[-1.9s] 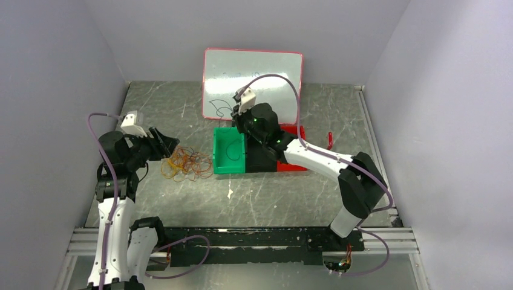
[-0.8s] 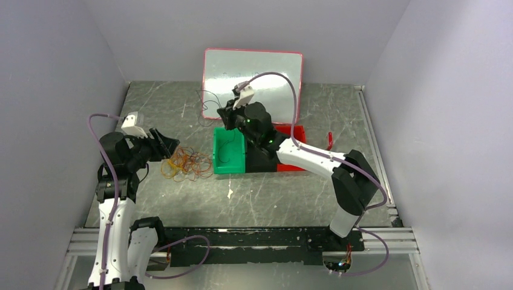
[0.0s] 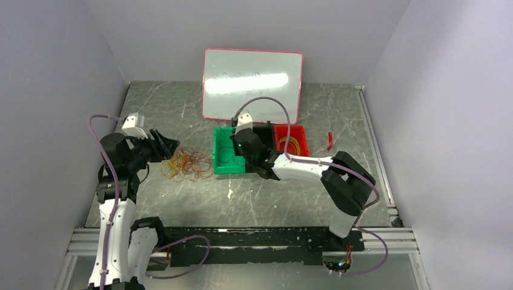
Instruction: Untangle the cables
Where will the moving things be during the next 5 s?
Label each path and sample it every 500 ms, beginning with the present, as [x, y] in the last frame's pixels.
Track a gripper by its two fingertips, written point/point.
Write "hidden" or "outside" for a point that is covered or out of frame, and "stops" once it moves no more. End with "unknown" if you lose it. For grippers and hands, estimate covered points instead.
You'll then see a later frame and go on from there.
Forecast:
robot's right gripper: [236, 138]/[236, 138] [237, 142]/[237, 142] [237, 148]/[237, 148] [240, 152]/[240, 152] [228, 144]/[228, 144] [224, 137]/[224, 137] [222, 140]/[227, 137] [218, 133]/[231, 124] [226, 151]/[237, 141] [231, 160]/[237, 153] [232, 158]/[233, 157]

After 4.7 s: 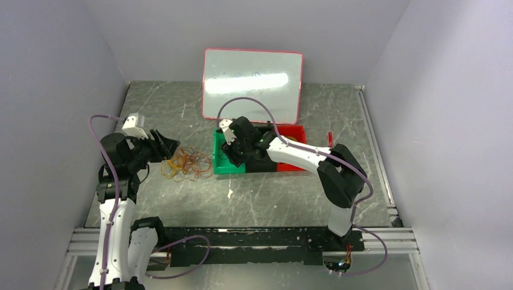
robot's left gripper: [167, 142]/[178, 142] [167, 142]/[178, 142] [167, 142]/[178, 142] [167, 143]/[178, 142] [167, 143]/[179, 142] [185, 139]/[196, 139] [192, 149]/[204, 151] [188, 151]/[200, 153] [190, 153]/[198, 155] [193, 155]/[193, 155] [190, 134]/[190, 134]
robot's right gripper: [231, 162]/[237, 155] [228, 154]/[228, 154] [225, 153]/[225, 153] [222, 152]/[228, 147] [222, 151]/[232, 141] [236, 157]/[248, 149] [249, 170]/[260, 163] [248, 173]/[259, 166] [247, 174]/[257, 166] [245, 173]/[255, 165] [238, 164]/[247, 156]

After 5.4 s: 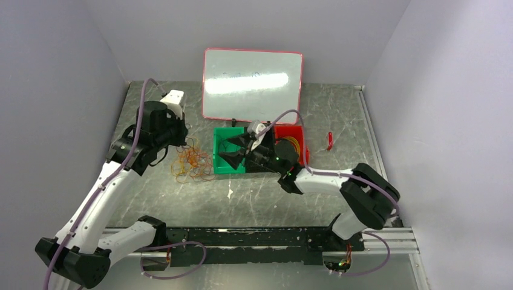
thin black cable: [188, 155] [185, 151] [176, 141] [168, 131] [159, 118] [145, 83] [138, 71] [142, 83] [154, 91] [179, 115] [185, 121]
orange cable: [192, 161] [190, 160] [184, 162] [178, 164] [173, 167] [175, 174] [178, 177] stops
robot's left gripper: [188, 131]/[188, 131] [181, 129]/[181, 129] [179, 130]/[180, 130] [177, 129]/[177, 129] [147, 85]/[147, 85] [136, 50]/[136, 50] [122, 29]/[122, 29] [131, 43]/[131, 43] [136, 52]/[136, 52] [172, 87]/[172, 87] [182, 99]/[183, 99]
robot's right gripper: [218, 152]/[226, 139] [190, 142]/[197, 124] [168, 145]/[175, 128] [165, 137]/[168, 130] [165, 151]/[168, 147] [170, 160]/[172, 157] [173, 165]/[177, 159] [175, 152]/[183, 141] [196, 163]/[205, 150] [202, 151]/[212, 136] [197, 148]/[208, 129]

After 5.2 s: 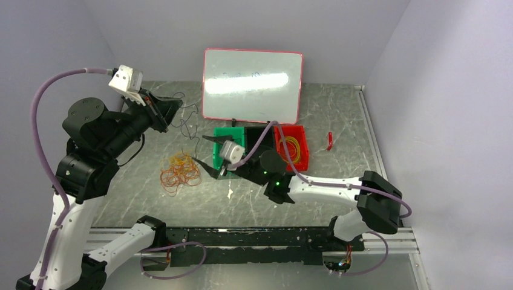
thin black cable: [187, 122] [184, 119] [182, 120] [184, 123] [213, 128] [228, 132] [228, 140] [227, 144] [228, 147] stops
robot's left gripper: [182, 100]/[182, 100] [179, 102]/[179, 102] [177, 103]/[177, 103] [176, 104]/[176, 104] [169, 113]/[182, 117] [165, 129]/[180, 130] [163, 131]/[177, 132] stops
robot's right gripper: [192, 156]/[202, 136] [182, 149]/[189, 133] [183, 146]/[186, 138] [186, 143]/[186, 143] [207, 130]/[207, 130] [220, 117]/[220, 117] [219, 135]/[219, 135] [222, 144]/[222, 144] [221, 149]/[222, 149] [228, 146]/[228, 146] [230, 129]/[230, 129]

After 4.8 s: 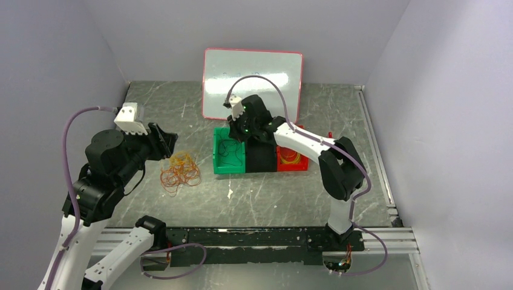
robot's left gripper: [164, 133]/[177, 134] [163, 134]/[177, 135] [164, 136]/[178, 136] [164, 136]/[178, 136] [169, 141]/[183, 142] [176, 148]/[189, 147] [169, 149]/[181, 147] [158, 156]/[169, 153] [162, 160]/[167, 159] [157, 159]/[167, 158] [163, 165]/[166, 165]
robot's right gripper: [230, 136]/[230, 136] [231, 132]/[231, 132] [227, 152]/[227, 152] [227, 157]/[229, 154] [223, 147]/[231, 138] [232, 146]/[242, 137] [249, 153]/[260, 146] [247, 163]/[257, 156] [243, 166]/[253, 158] stops

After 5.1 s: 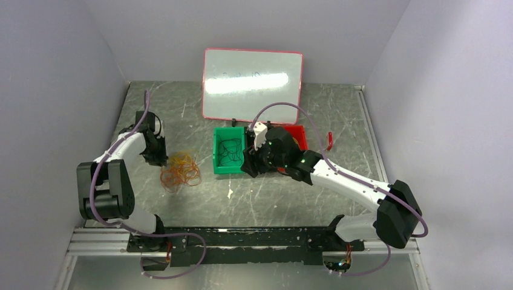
yellow cable: [180, 161] [177, 157] [172, 151] [172, 142] [170, 134] [168, 128] [165, 122] [162, 112] [155, 83] [146, 62] [136, 41]
yellow cable: [182, 164] [179, 162] [176, 159] [177, 156] [177, 152] [176, 149] [178, 152] [181, 156] [186, 165] [187, 176] [187, 187]
robot's left gripper: [163, 165]/[166, 165] [158, 149]/[158, 149] [159, 132]/[159, 132] [160, 119]/[160, 119] [159, 112]/[159, 112] [157, 102]/[157, 102] [148, 85]/[148, 85] [145, 71]/[145, 71] [131, 44]/[131, 44] [116, 22]/[116, 23] outside
robot's right gripper: [241, 168]/[250, 160] [240, 165]/[249, 157] [230, 153]/[238, 141] [192, 146]/[198, 128] [168, 141]/[173, 121] [168, 137]/[171, 129] [173, 141]/[175, 138] [179, 152]/[179, 151] [187, 170]/[189, 166] [188, 174]/[190, 170] [190, 179]/[190, 179]

